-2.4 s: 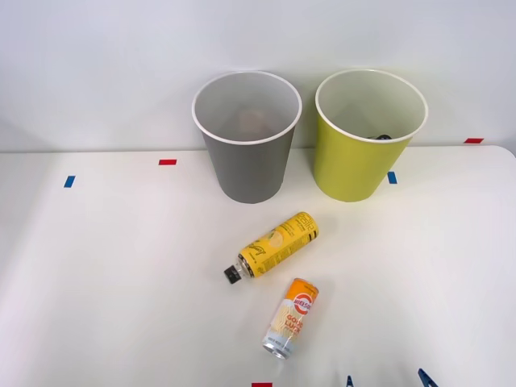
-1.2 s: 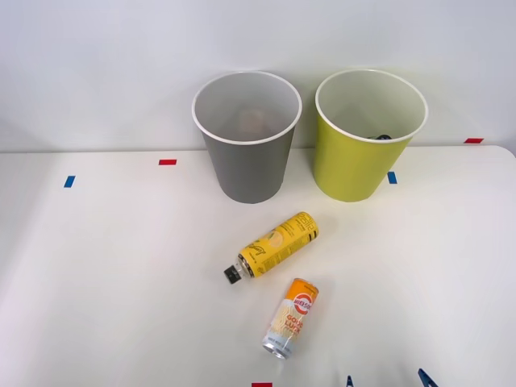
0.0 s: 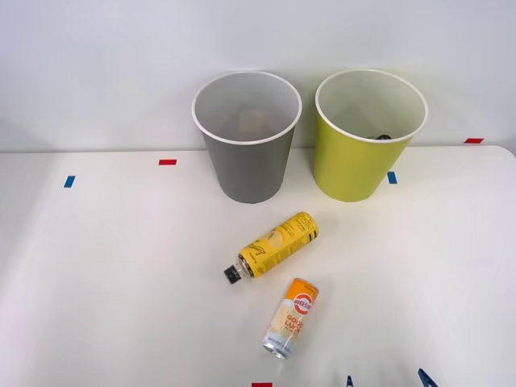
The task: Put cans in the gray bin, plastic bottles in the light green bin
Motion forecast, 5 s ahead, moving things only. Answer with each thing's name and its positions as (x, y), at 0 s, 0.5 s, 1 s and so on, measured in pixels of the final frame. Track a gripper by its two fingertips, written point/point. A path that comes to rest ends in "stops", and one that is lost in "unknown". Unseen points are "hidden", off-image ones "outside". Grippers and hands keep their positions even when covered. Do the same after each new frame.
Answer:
robot's right gripper: (352, 380)/(418, 374) (352, 380)/(418, 374) (352, 380)/(418, 374) (352, 380)/(418, 374) (352, 380)/(418, 374) (352, 380)/(418, 374) (351, 379)/(416, 372) (353, 355)/(415, 352) (347, 326)/(405, 331) (347, 330)/(400, 332) (336, 314)/(383, 333)

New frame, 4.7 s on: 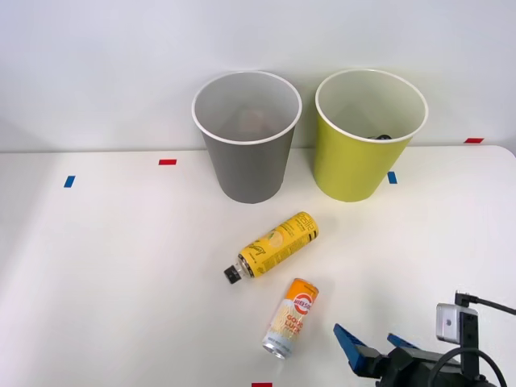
robot's right gripper: (339, 329)/(389, 338) (332, 300)/(378, 325) (317, 313)/(370, 328) (296, 301)/(345, 318) (288, 303)/(337, 323) (280, 298)/(328, 320) (277, 295)/(324, 317) (271, 290)/(315, 315) (267, 285)/(310, 311) (271, 284)/(313, 311) (273, 286)/(316, 312)

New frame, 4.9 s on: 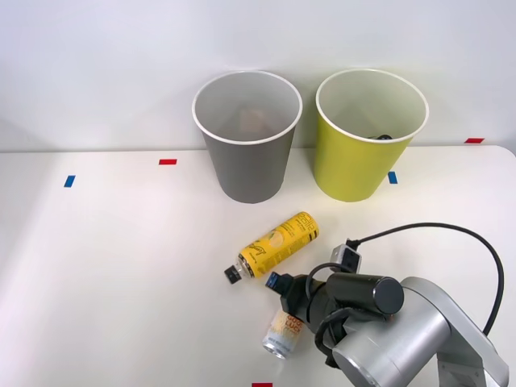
orange and white can: (291, 318) (295, 320) (298, 322) (311, 308) (286, 238) (271, 169) (265, 105) (260, 73) (258, 66) (257, 65) hidden
robot's right gripper: (272, 285)/(315, 311) (284, 292)/(314, 307) (300, 299)/(301, 300) (301, 286)/(302, 285) (272, 217)/(273, 217) (243, 133)/(244, 133) (243, 68)/(244, 68) (254, 41)/(255, 41) (252, 40)/(253, 40) (229, 40)/(269, 36) (169, 38)/(232, 31)

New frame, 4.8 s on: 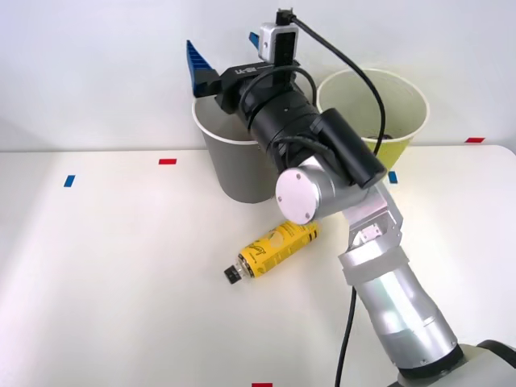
robot's right gripper: (194, 43)/(251, 36) (192, 53)/(258, 38) (299, 142)/(364, 117) (392, 201)/(465, 192) (429, 217)/(499, 221) (438, 234)/(505, 244) (429, 232)/(493, 246) (409, 272)/(477, 278) (400, 311)/(465, 316) (378, 355)/(442, 357) (361, 369)/(423, 368)

